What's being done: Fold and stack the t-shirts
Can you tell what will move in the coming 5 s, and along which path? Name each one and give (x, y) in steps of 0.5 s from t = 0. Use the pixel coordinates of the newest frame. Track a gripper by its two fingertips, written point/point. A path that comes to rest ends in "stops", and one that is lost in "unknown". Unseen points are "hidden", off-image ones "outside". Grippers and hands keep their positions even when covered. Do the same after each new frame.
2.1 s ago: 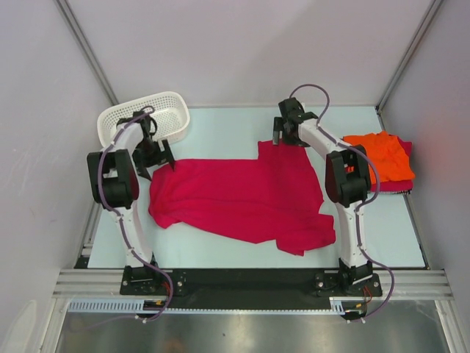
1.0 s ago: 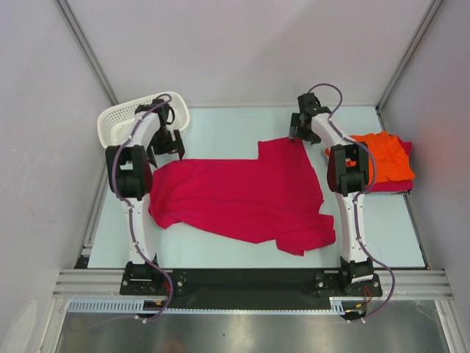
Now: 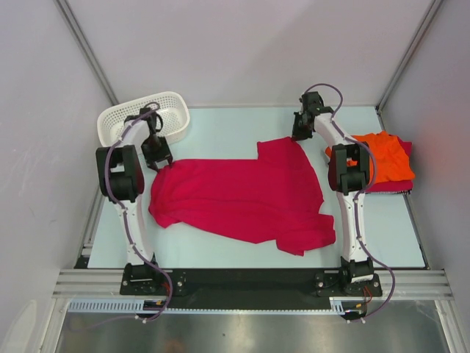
crimson t-shirt: (248, 196) (247, 189) (244, 182) (250, 199) (248, 196) (228, 156) (255, 181) (225, 199) (238, 204) (237, 197) (233, 196)
robot's left gripper: (160, 171)/(171, 167) (169, 151)/(169, 151) (162, 146)/(162, 146) (164, 189)/(164, 189) (161, 179)/(161, 179) (124, 114)/(124, 114) (93, 163)/(93, 163) (111, 111)/(111, 111) (174, 144)/(174, 144) (176, 140)/(176, 140) (157, 153)/(157, 153)
robot's right gripper: (294, 140)/(294, 140) (297, 125)/(297, 125) (304, 115)/(304, 115) (305, 171)/(305, 171) (305, 181)/(305, 181) (318, 96)/(318, 96) (402, 145)/(402, 145) (389, 120)/(389, 120) (316, 124)/(316, 124) (302, 108)/(302, 108) (310, 121)/(310, 121)

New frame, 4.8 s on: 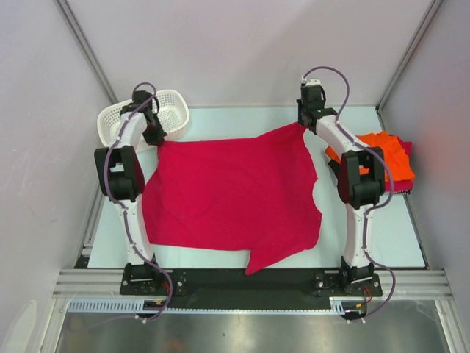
crimson t-shirt: (234, 194) (231, 201) (227, 205) (214, 198) (219, 203) (222, 205) stops
robot's left gripper: (162, 145)/(162, 145) (153, 159)/(153, 159) (145, 157)/(145, 157) (137, 127)/(137, 127) (146, 172)/(146, 172) (133, 179)/(153, 165) (138, 168)/(145, 163) (137, 169)/(148, 162) (143, 169)/(143, 169) (144, 171)/(144, 171) (147, 174)/(147, 174)
robot's right gripper: (306, 119)/(306, 119) (312, 130)/(312, 130) (308, 159)/(308, 159) (304, 166)/(304, 166) (297, 180)/(297, 180) (278, 184)/(301, 185) (281, 168)/(301, 171) (270, 164)/(284, 166) (276, 171)/(276, 171) (277, 191)/(277, 191) (259, 200)/(259, 200)

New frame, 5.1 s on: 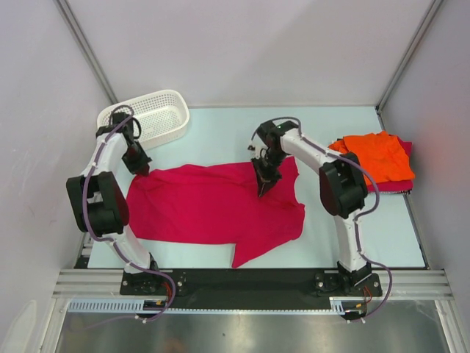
robot's left gripper: (147, 175)/(147, 175) (151, 177)/(151, 177) (152, 177)/(152, 177) (156, 178)/(156, 178) (144, 163)/(165, 152) (141, 164)/(163, 155) (136, 170)/(159, 162) (150, 167)/(150, 167) (134, 180)/(145, 173) (138, 177)/(150, 168) (138, 170)/(150, 161)
robot's right gripper: (260, 196)/(260, 196) (272, 174)/(272, 174) (264, 188)/(264, 188) (252, 199)/(252, 199) (270, 172)/(270, 172) (282, 169)/(282, 169) (287, 154)/(287, 154) (301, 141)/(301, 141) (285, 152)/(285, 152) stops

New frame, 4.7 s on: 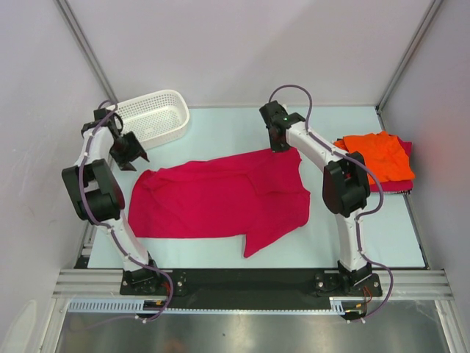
robot's left gripper: (136, 169)/(148, 161) (141, 172)/(152, 164) (155, 170)/(155, 170) (140, 162)/(140, 162) (127, 165)/(145, 155) (128, 165)/(146, 154) (150, 185)/(153, 183) (152, 186)/(152, 186) (140, 184)/(140, 184) (126, 189)/(147, 177) (125, 170)/(146, 156)
robot's right gripper: (282, 150)/(282, 150) (282, 152)/(282, 152) (281, 152)/(281, 152) (281, 153)/(281, 153) (281, 154)/(281, 154) (277, 158)/(277, 158) (277, 159)/(277, 159) (279, 166)/(279, 166) (279, 167)/(279, 167) (281, 172)/(281, 172) (292, 166)/(314, 168)

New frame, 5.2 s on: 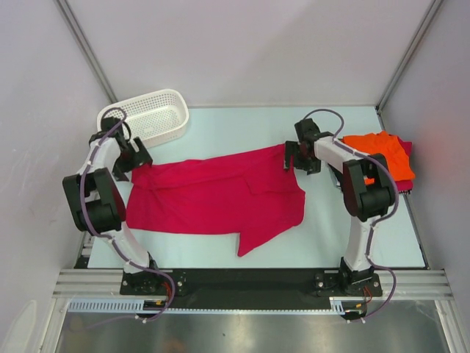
crimson t-shirt: (222, 196) (222, 196) (221, 192) (221, 185) stops
robot's left gripper: (128, 179)/(149, 167) (130, 185)/(150, 174) (143, 170)/(143, 170) (133, 168)/(152, 158) (119, 180)/(141, 166) (137, 202)/(147, 194) (159, 150)/(159, 150) (162, 165)/(162, 165) (136, 182)/(136, 182) (124, 194)/(136, 185) (126, 171)/(142, 158)
robot's right gripper: (287, 170)/(307, 172) (278, 153)/(292, 155) (280, 151)/(280, 151) (286, 144)/(287, 145) (287, 137)/(312, 138) (279, 191)/(301, 195) (268, 194)/(286, 197) (266, 194)/(284, 197) (267, 188)/(284, 191) (269, 189)/(286, 192) (274, 190)/(291, 192)

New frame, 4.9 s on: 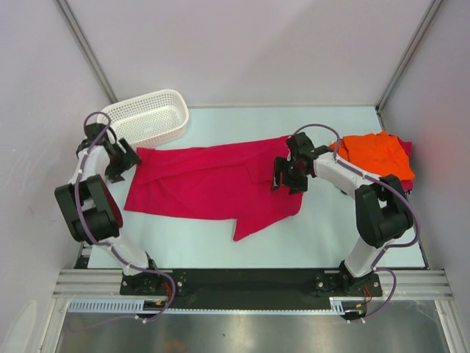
robot's left gripper: (124, 178)/(140, 165) (136, 172)/(151, 161) (146, 175)/(146, 175) (137, 157)/(137, 157) (140, 154)/(140, 154) (126, 174)/(145, 162) (125, 202)/(146, 188) (124, 220)/(143, 205) (120, 223)/(138, 209) (135, 209)/(135, 209) (135, 209)/(135, 209)
robot's right gripper: (272, 190)/(289, 193) (277, 189)/(294, 192) (279, 186)/(296, 189) (282, 186)/(298, 189) (281, 187)/(297, 190) (279, 185)/(295, 188) (278, 186)/(293, 190) (277, 188)/(292, 191) (277, 196)/(293, 199) (256, 219)/(272, 216) (263, 249)/(273, 242)

